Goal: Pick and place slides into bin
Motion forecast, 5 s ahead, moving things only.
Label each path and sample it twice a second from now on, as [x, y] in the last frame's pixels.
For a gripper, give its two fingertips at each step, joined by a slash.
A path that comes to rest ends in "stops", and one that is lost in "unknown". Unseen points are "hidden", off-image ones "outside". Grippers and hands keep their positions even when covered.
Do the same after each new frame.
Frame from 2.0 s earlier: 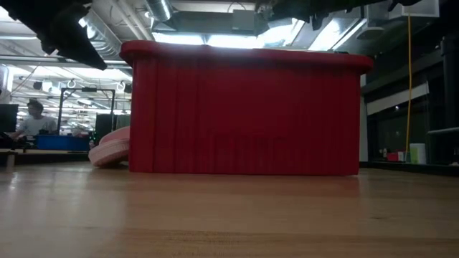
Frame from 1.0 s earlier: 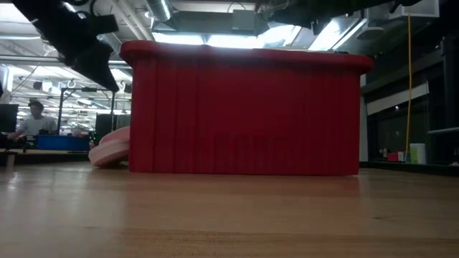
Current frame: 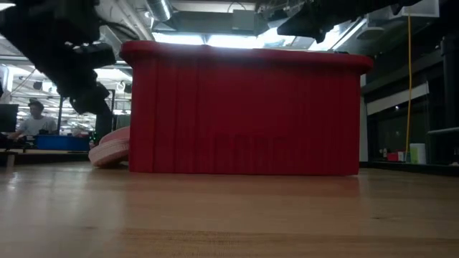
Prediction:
pink slide sandal: [122, 147] [122, 147] [122, 147] [121, 148] [121, 150] [121, 152] [120, 150] [119, 144] [120, 131] [123, 106] [128, 79]
robot's left gripper: [109, 112]/[113, 117] [108, 126]/[111, 131] [116, 129]/[120, 134] [119, 127]/[122, 130] [119, 127]/[121, 132] [118, 137]/[120, 142] [118, 137]/[119, 141] [116, 139]/[116, 139] [117, 115]/[117, 115] [115, 88]/[115, 88] [108, 61]/[108, 62]

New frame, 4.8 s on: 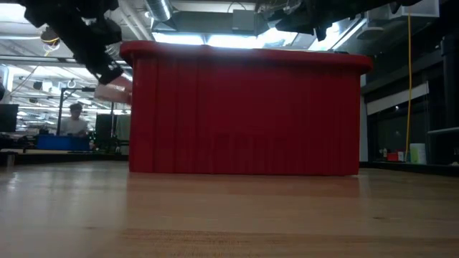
pink slide sandal: [124, 92] [133, 61] [142, 30] [169, 14] [186, 6] [190, 3] [189, 3] [190, 3] [194, 2] stops
robot's left gripper: [109, 75]/[109, 75] [114, 44]/[114, 44] [139, 19]/[139, 19] [160, 5]/[160, 5] outside outside outside outside outside outside outside
robot's right gripper: [276, 21]/[276, 22] [276, 21]/[276, 22] [272, 6]/[272, 7] outside outside outside outside outside outside outside outside

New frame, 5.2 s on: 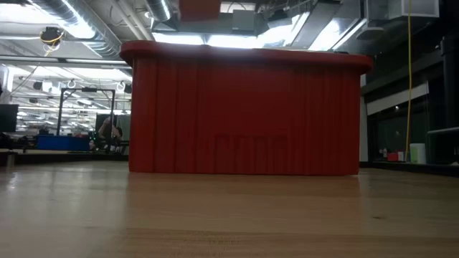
pink slide sandal: [199, 1] [217, 1] [238, 11] hidden hidden hidden hidden hidden hidden hidden hidden
robot's right gripper: outside outside [241, 3]/[241, 3] [244, 54]/[244, 53] [242, 68]/[243, 68] [269, 72]/[269, 72] [274, 94]/[274, 93] [273, 116]/[273, 116] stops

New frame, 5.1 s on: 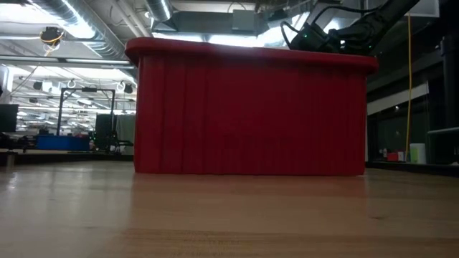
robot's left gripper: outside outside outside outside outside outside outside outside [103, 56]/[103, 56] [98, 68]/[98, 68] [101, 69]/[101, 69]
robot's right gripper: [273, 117]/[273, 117] [273, 113]/[274, 113] [278, 100]/[278, 101] [263, 68]/[263, 69] [257, 7]/[257, 7] outside outside outside outside outside outside

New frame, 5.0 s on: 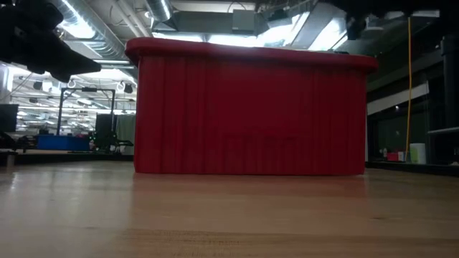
robot's right gripper: outside outside [393, 16]/[392, 16] [385, 16]/[384, 16] [377, 24]/[377, 25] stops

